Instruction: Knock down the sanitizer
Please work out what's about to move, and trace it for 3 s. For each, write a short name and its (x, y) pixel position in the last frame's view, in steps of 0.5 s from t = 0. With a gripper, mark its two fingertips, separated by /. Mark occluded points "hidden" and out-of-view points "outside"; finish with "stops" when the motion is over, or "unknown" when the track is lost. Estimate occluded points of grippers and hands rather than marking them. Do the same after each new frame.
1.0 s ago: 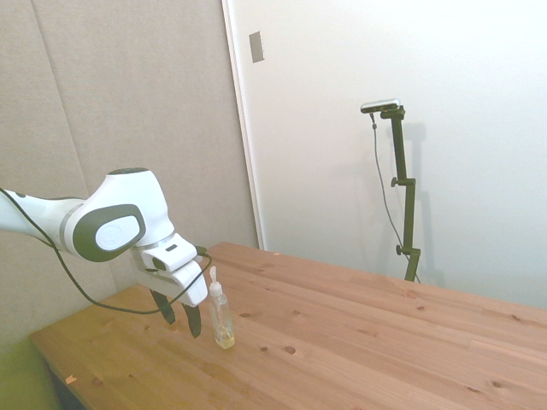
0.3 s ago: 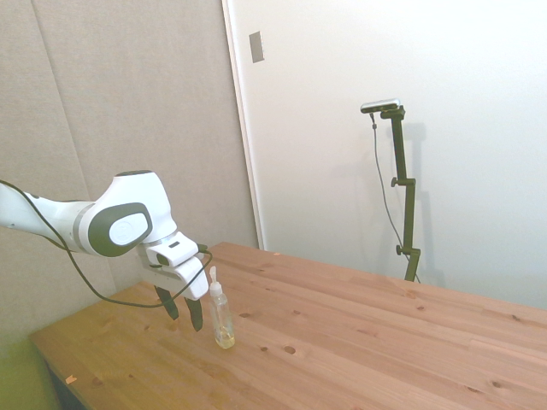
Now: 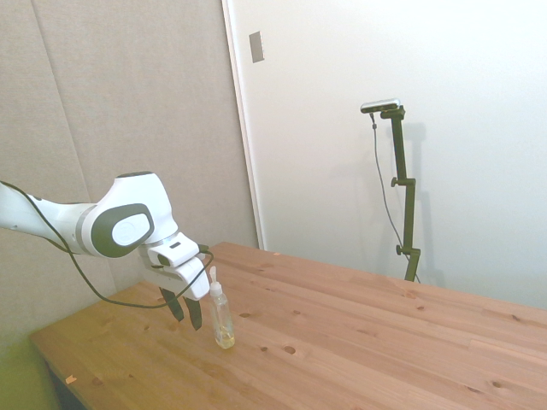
clear sanitizer pump bottle: (221, 314) (221, 314) (227, 311) (263, 318) stops
gripper: (199, 324)/(181, 315) (203, 323)/(193, 318) (216, 313)/(216, 313) (247, 303)/(247, 303) (266, 298)/(266, 298) (264, 293)/(264, 293) (250, 296)/(245, 293)

